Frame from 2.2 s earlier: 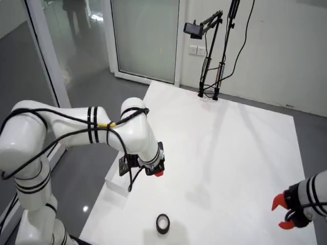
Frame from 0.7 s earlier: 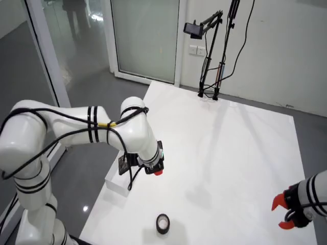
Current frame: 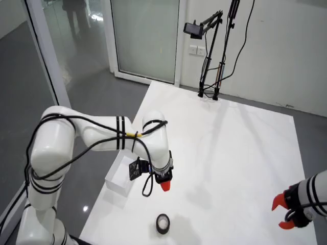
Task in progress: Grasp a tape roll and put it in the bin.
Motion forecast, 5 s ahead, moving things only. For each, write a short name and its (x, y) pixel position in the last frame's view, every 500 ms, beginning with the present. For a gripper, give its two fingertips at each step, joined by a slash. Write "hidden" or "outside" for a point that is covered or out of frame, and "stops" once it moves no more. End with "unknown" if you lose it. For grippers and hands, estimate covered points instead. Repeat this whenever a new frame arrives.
black tape roll: (163, 224) (163, 224) (163, 224) (163, 224) (163, 224) (163, 223) (162, 214) (154, 190) (139, 167) (125, 158) (123, 161)
gripper: (164, 170)/(166, 192) (160, 181)/(162, 203) (158, 192)/(160, 214) (160, 199)/(162, 221) (164, 205)/(166, 227) (164, 215)/(164, 218) (164, 212)/(164, 212) (154, 183)/(154, 184) (138, 159)/(138, 159) (123, 151)/(124, 151) (121, 154)/(121, 155)

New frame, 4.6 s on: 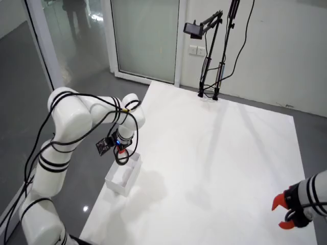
black tape roll: (122, 157) (123, 162) (124, 167) stops
gripper: (122, 151)/(122, 151) (121, 156)/(121, 156) (126, 155)/(130, 166) (129, 162)/(129, 163) (129, 144)/(129, 144) (139, 138)/(139, 138) (156, 151)/(156, 151) (182, 167)/(182, 167) (198, 190)/(198, 190) (196, 191)/(196, 191) (188, 168)/(187, 168)

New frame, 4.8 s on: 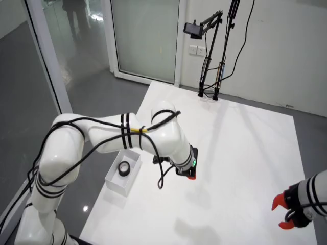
gripper: (192, 177)/(192, 177) (180, 163)/(180, 163) (172, 175)/(172, 175) (169, 179)/(169, 179) (166, 168)/(166, 168) (166, 170)/(166, 170) (168, 177)/(168, 178) (166, 172)/(166, 172) (166, 169)/(166, 169) (167, 175)/(167, 175) (167, 174)/(167, 174)

